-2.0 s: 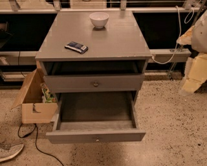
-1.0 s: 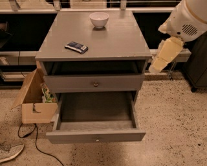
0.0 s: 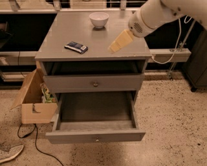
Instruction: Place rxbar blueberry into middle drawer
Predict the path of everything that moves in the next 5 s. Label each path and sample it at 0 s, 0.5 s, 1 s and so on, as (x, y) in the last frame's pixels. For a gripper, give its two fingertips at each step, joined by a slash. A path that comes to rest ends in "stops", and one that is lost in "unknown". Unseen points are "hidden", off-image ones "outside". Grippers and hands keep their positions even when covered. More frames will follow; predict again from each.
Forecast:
dark blue snack bar: (76, 47) (76, 47) (76, 47) (76, 47) (76, 47) (76, 47) (76, 47) (76, 48) (76, 48) (80, 44) (85, 39)
robot gripper with yellow fingers: (110, 52)/(113, 46) (100, 46)/(104, 41) (89, 45)/(93, 40) (80, 47)/(86, 41) (73, 48)/(80, 42) (66, 49)/(76, 42) (63, 51)/(75, 43) (66, 50)/(74, 44) (69, 50)/(73, 44) (73, 44)/(77, 40) (78, 38)/(81, 33)

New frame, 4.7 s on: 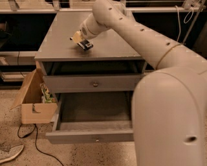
dark blue snack bar: (82, 43) (87, 40) (91, 43) (91, 52) (90, 61) (91, 81) (92, 93) (93, 97) (95, 102) (97, 109) (97, 114)
robot gripper with yellow fingers: (74, 42)/(78, 38) (80, 39)/(83, 34) (85, 42)/(87, 37) (84, 52)/(87, 46) (84, 62)/(87, 55) (84, 82)/(87, 75) (86, 94)/(89, 88) (86, 97)/(89, 91) (89, 103)/(91, 97) (91, 110)/(94, 105) (92, 113)/(94, 109)

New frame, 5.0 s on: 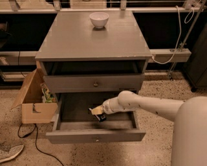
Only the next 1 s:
dark blue snack bar: (97, 114) (100, 120) (100, 120)

